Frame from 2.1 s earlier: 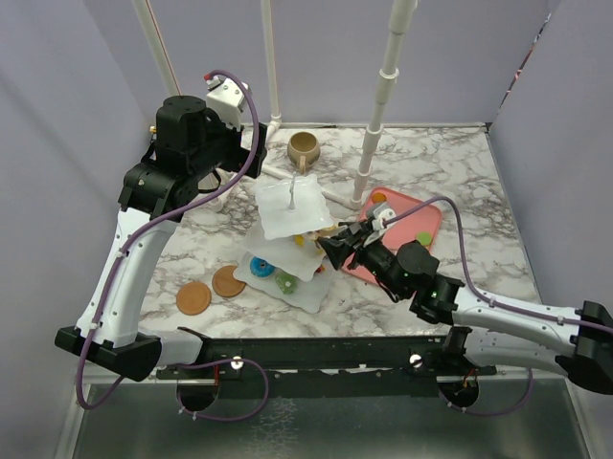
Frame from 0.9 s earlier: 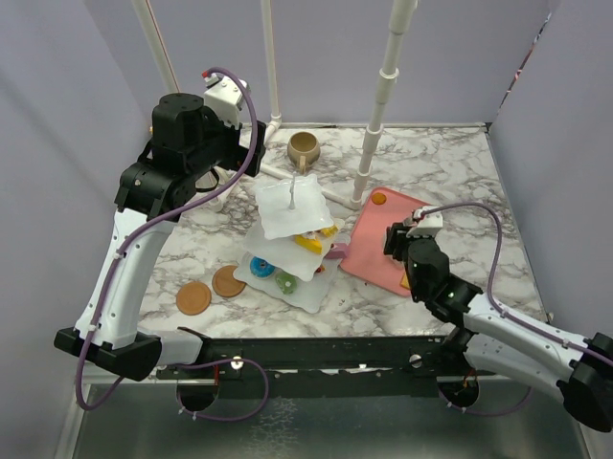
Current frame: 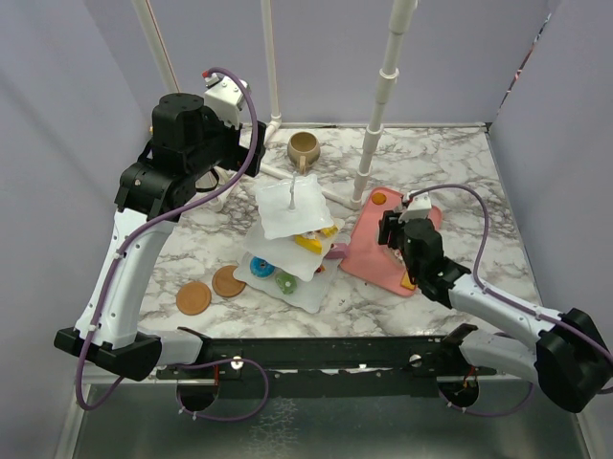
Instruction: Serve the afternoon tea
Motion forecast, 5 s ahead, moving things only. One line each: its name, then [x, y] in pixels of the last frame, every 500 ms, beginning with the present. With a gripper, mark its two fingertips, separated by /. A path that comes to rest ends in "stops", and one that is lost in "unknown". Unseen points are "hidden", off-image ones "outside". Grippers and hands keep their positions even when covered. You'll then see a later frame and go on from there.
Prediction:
white sprinkled donut: [398, 253] [398, 253] [400, 253] [396, 252] [391, 251] [386, 250] [384, 255] [384, 259] [384, 260] [384, 256] [385, 251]
robot's left gripper: [225, 131]/[264, 149] [226, 132]/[265, 149] [227, 132]/[266, 149] [227, 132]/[266, 149] [227, 132]/[265, 149] [226, 132]/[265, 149] [237, 138]/[272, 159] [267, 165]/[290, 193] [275, 187]/[287, 218] [287, 193]/[293, 212] [298, 187]/[302, 199]
robot's right gripper: [382, 220]/[402, 218] [381, 224]/[399, 221] [385, 226]/[401, 224] [390, 221]/[403, 220] [380, 209]/[392, 209] [380, 220]/[398, 220] [378, 228]/[396, 228] [381, 232]/[397, 232] [384, 231]/[398, 231] [386, 227]/[400, 227] [388, 226]/[402, 226]

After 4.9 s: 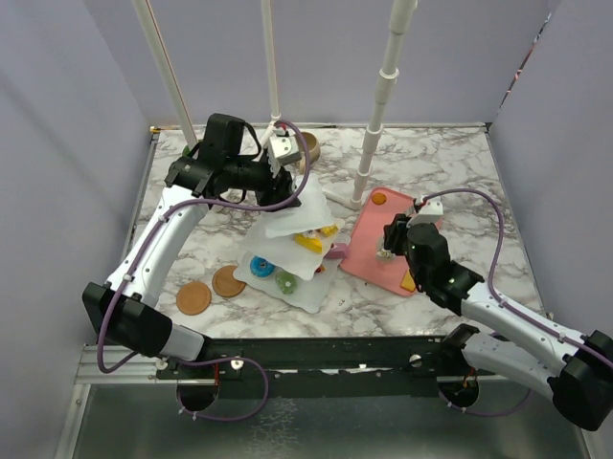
white three-tier stand: [290, 243] [290, 237] [288, 229] [296, 224] stops
blue donut: [262, 266] [262, 260] [261, 259] [274, 258] [279, 259] [279, 259] [279, 259] [278, 260] [277, 261] [278, 263] [291, 265]
green roll cake: [285, 282] [286, 276] [289, 266] [304, 258] [307, 255] [307, 255] [307, 255] [307, 255] [306, 256] [305, 255] [314, 248]
yellow cake slice: [308, 241] [307, 232] [304, 220] [311, 209] [312, 205] [312, 205] [312, 205] [313, 205] [311, 206] [306, 206] [298, 206]
pink cake slice: [335, 251] [334, 246] [327, 224] [329, 208] hidden hidden hidden hidden hidden hidden hidden
small yellow pastry: [329, 229] [328, 221] [317, 204] [318, 193] [317, 190] [317, 190] [317, 190] [317, 190] hidden hidden hidden
white sprinkled donut: [385, 251] [384, 249] [382, 243] [378, 238] [365, 227] [358, 224] [363, 224] [364, 224] [364, 224] [361, 223] [352, 216]
serving tongs: [398, 227] [398, 224] [397, 219] [395, 214] [387, 202] [382, 199] [390, 199] [393, 200] [392, 200] [390, 198] [379, 192]
robot's left gripper: [297, 188]/[301, 202] [299, 186]/[299, 186] [289, 178]/[289, 178] [291, 170]/[291, 170] [276, 163]/[300, 167] [264, 152]/[300, 166] [287, 162]/[304, 187] [293, 169]/[304, 189] [295, 170]/[297, 172] [291, 171]/[291, 171] [291, 172]/[291, 172]
robot's right gripper: [388, 226]/[402, 226] [388, 223]/[402, 223] [386, 218]/[400, 218] [382, 213]/[396, 212] [371, 201]/[385, 199] [365, 197]/[378, 195] [371, 197]/[384, 195] [372, 197]/[385, 196] [372, 197]/[385, 196] [371, 198]/[384, 196] [363, 194]/[375, 193]

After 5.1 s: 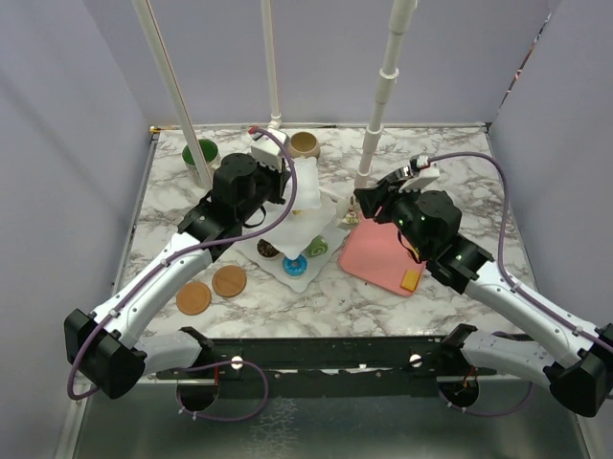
white sprinkled donut: [350, 215] [334, 212] [325, 210] [320, 209] [313, 210] [309, 215] stops
serving tongs: [376, 190] [357, 185] [346, 184] [341, 184] [339, 181] [351, 178] [383, 192] [409, 210] [429, 225] stops
robot's left gripper: [289, 172]/[290, 172] [276, 165]/[293, 170] [258, 163]/[290, 172] [257, 166]/[290, 177] [256, 165]/[293, 180] [254, 163]/[292, 179] [247, 148]/[288, 162] [240, 130]/[280, 145] [232, 130]/[272, 144] [240, 134]/[278, 149] [241, 138]/[279, 153]
robot's right gripper: [357, 190]/[370, 189] [336, 183]/[349, 182] [326, 184]/[339, 183] [323, 185]/[336, 185] [320, 183]/[339, 183] [329, 173]/[349, 174] [371, 190]/[391, 194] [408, 209]/[428, 217] [419, 222]/[439, 232] [425, 227]/[444, 239] [420, 225]/[438, 235]

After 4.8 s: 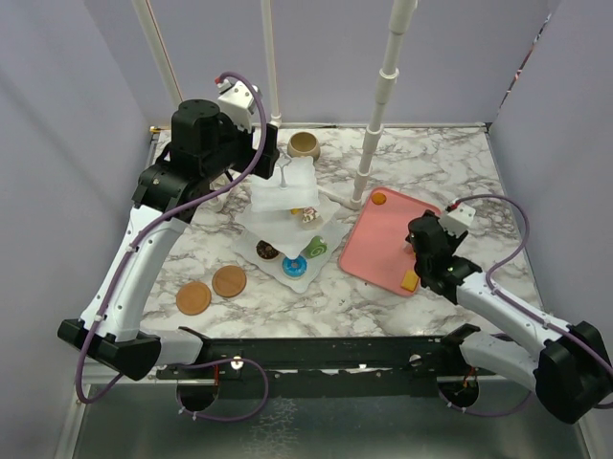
round orange biscuit: [417, 251] [411, 251] [394, 244] [346, 246] [304, 244] [287, 237] stops
serving tongs: [430, 229] [424, 227] [409, 221] [360, 225] [317, 222] [300, 218] [297, 213] [300, 213] [315, 215] [339, 219] [371, 239]
robot's right gripper: [422, 227]/[442, 238] [419, 226]/[435, 233] [414, 226]/[429, 231] [349, 219]/[366, 218] [300, 217]/[317, 212] [281, 219]/[297, 213] [282, 212]/[298, 206] [282, 218]/[301, 211] [284, 218]/[307, 210] [318, 223]/[337, 218] [377, 254]/[393, 257]

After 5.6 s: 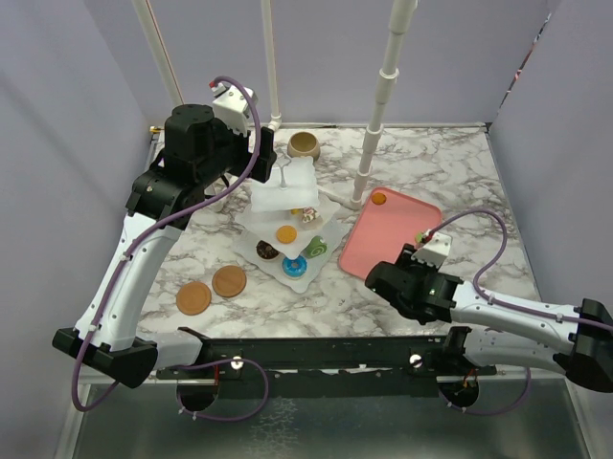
rectangular yellow biscuit: hidden hidden hidden hidden hidden hidden hidden hidden hidden [361, 218] [312, 172]
serving tongs: [410, 262] [416, 264] [418, 266] [412, 262] [402, 252] [406, 252] [407, 253] [403, 251] [397, 249] [380, 200] [333, 152]
robot's right gripper: [404, 257]/[419, 263] [415, 258]/[431, 265] [416, 258]/[433, 266] [406, 255]/[425, 263] [383, 243]/[401, 250] [388, 247]/[408, 255] [389, 248]/[410, 255] [387, 251]/[408, 258] [385, 250]/[401, 254] [370, 201]/[386, 203] [314, 151]/[331, 148]

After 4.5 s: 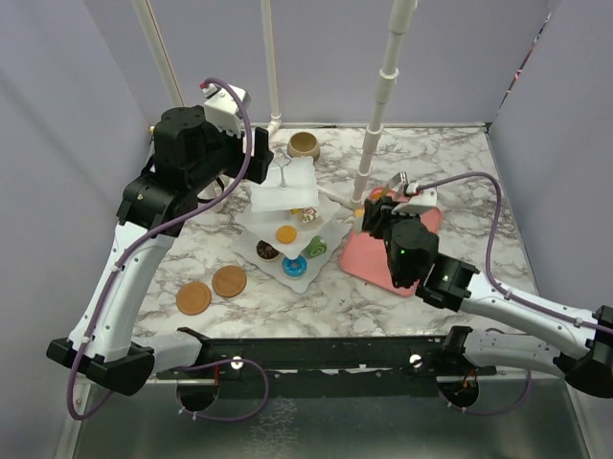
rectangular yellow biscuit: [361, 218] [312, 172] [298, 180] [302, 184] stops
serving tongs: [380, 200] [333, 152] [312, 155] [327, 157] [377, 179] [411, 196] [426, 208] [432, 213] [433, 215] [433, 216] [432, 210]
robot's right gripper: [369, 199]/[385, 201] [314, 152]/[331, 148] [299, 158]/[315, 152] [306, 151]/[330, 144] [373, 168]/[395, 169] [412, 201]/[431, 210] [427, 206]/[445, 217] [431, 206]/[448, 217] stops

